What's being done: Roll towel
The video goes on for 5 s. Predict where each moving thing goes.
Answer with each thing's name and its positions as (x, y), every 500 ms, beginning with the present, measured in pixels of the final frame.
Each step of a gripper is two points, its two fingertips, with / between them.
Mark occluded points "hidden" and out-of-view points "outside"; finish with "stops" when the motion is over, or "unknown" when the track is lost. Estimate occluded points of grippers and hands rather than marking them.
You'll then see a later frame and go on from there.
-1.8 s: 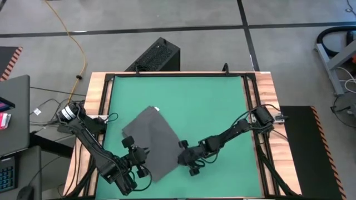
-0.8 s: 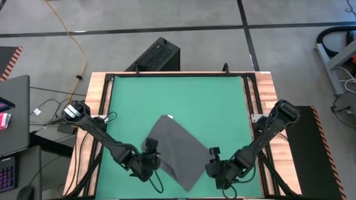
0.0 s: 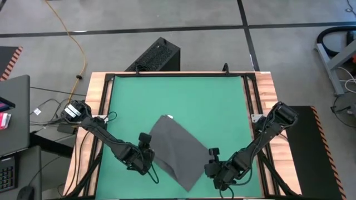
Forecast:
gray towel: (176, 152) (176, 152) (176, 153) (176, 157) (176, 159) (175, 160) (173, 162) stops
robot's left gripper: (150, 147)/(149, 151) (150, 149)/(150, 150) (151, 150)/(151, 150) (150, 155)/(150, 155) (151, 162)/(151, 162) (147, 168)/(147, 168) (144, 175)/(144, 175) (141, 180)/(141, 180) (138, 185)/(138, 186) (148, 184)/(148, 184) (159, 180)/(158, 185)
robot's right gripper: (206, 171)/(206, 168) (206, 171)/(205, 169) (205, 172)/(205, 169) (200, 177)/(199, 174) (192, 182)/(192, 179) (198, 182)/(198, 179) stops

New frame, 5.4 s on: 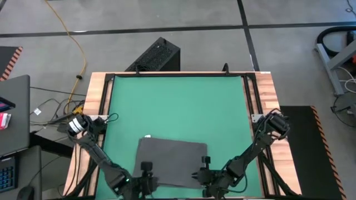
gray towel: (171, 163) (171, 163) (171, 159) (172, 148) stops
robot's left gripper: (160, 180)/(159, 185) (149, 190)/(149, 190) (143, 170)/(143, 170) (145, 133)/(145, 133) (144, 139)/(144, 139) (161, 164)/(161, 164) (169, 171)/(169, 171) (150, 165)/(150, 165) (161, 169)/(161, 170) (170, 177)/(169, 182) (167, 176)/(166, 181)
robot's right gripper: (193, 178)/(193, 175) (190, 177)/(190, 174) (189, 167)/(189, 164) (185, 150)/(185, 147) (185, 144)/(185, 141) (194, 159)/(193, 156) (203, 167)/(203, 165) (198, 162)/(199, 159) (197, 164)/(197, 161) (197, 174)/(194, 166) (193, 177)/(190, 170)

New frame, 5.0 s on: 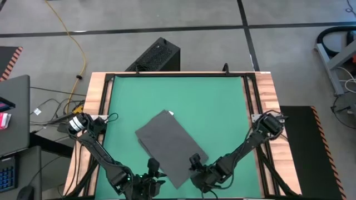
gray towel: (172, 148) (169, 143) (165, 138) (164, 136) (163, 135) (163, 135) (163, 134) (161, 133) (160, 135) (162, 138) (170, 150)
robot's left gripper: (167, 176)/(166, 181) (167, 175)/(167, 180) (170, 174)/(169, 179) (172, 171)/(172, 176) (169, 167)/(169, 171) (166, 166)/(166, 171) (165, 165)/(165, 166) (160, 163)/(160, 163) (160, 164)/(160, 164) (159, 162)/(159, 162) (166, 162)/(166, 162)
robot's right gripper: (193, 177)/(190, 170) (188, 167)/(187, 166) (179, 161)/(179, 160) (177, 159)/(177, 159) (176, 159)/(176, 159) (176, 159)/(176, 158) (175, 160)/(175, 158) (179, 164)/(179, 156) (181, 160)/(180, 152) (183, 152)/(183, 152) (183, 161)/(183, 160)

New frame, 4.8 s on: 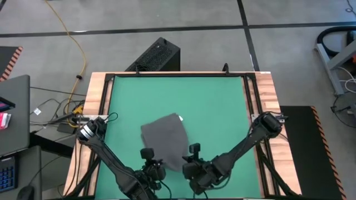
gray towel: (166, 143) (176, 159) (176, 162) (175, 165) (175, 160) (176, 143) (176, 127) (176, 127) (176, 128) (176, 130) (176, 131)
robot's left gripper: (163, 161)/(163, 161) (164, 166)/(164, 166) (162, 163)/(162, 163) (162, 151)/(162, 151) (157, 131)/(157, 131) (153, 112)/(153, 112) (150, 104)/(150, 104) (150, 104)/(150, 104) (155, 110)/(155, 110) (156, 114)/(156, 114) (157, 118)/(157, 118)
robot's right gripper: (182, 158)/(182, 158) (188, 166)/(188, 165) (192, 173)/(192, 172) (192, 155)/(192, 155) (190, 135)/(190, 134) (182, 118)/(182, 118) (179, 99)/(179, 97) (178, 101)/(178, 95) (169, 105)/(166, 99) (168, 106)/(165, 100) (171, 104)/(169, 101)

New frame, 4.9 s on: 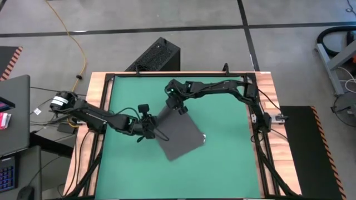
gray towel: (176, 132) (177, 129) (178, 106) (184, 137) (183, 181) (181, 172) (180, 150) (180, 132) (179, 131) stops
robot's left gripper: (157, 117)/(157, 117) (159, 115)/(159, 115) (158, 108)/(158, 108) (166, 128)/(166, 128) (166, 182)/(166, 182) (169, 145)/(169, 145) (160, 121)/(160, 121) (155, 109)/(155, 111) (157, 105)/(158, 109) (157, 113)/(157, 114) (154, 123)/(154, 124)
robot's right gripper: (170, 106)/(167, 101) (169, 100)/(169, 99) (179, 88)/(179, 88) (192, 116)/(192, 116) (206, 178)/(206, 177) (192, 134)/(192, 134) (186, 118)/(186, 117) (180, 103)/(180, 98) (179, 120)/(178, 114) (169, 155)/(169, 149) (168, 160)/(169, 152)

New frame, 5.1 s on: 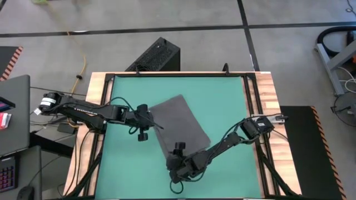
gray towel: (179, 129) (179, 130) (178, 132) (173, 140) (170, 144) (170, 144) (170, 145) (169, 147) stops
robot's left gripper: (154, 124)/(154, 125) (154, 124)/(154, 125) (154, 124)/(154, 125) (154, 124)/(154, 125) (148, 150)/(148, 150) (159, 177)/(159, 177) (159, 176)/(159, 176) (160, 175)/(160, 175) (158, 182)/(158, 182) (147, 183)/(147, 183) (149, 152)/(149, 152)
robot's right gripper: (169, 160)/(170, 152) (174, 159)/(175, 152) (174, 157)/(175, 157) (164, 166)/(164, 165) (164, 160)/(164, 159) (164, 161)/(164, 160) (162, 165)/(162, 164) (157, 173)/(157, 172) (160, 173)/(160, 172) (160, 185)/(158, 178) (164, 180)/(161, 171)

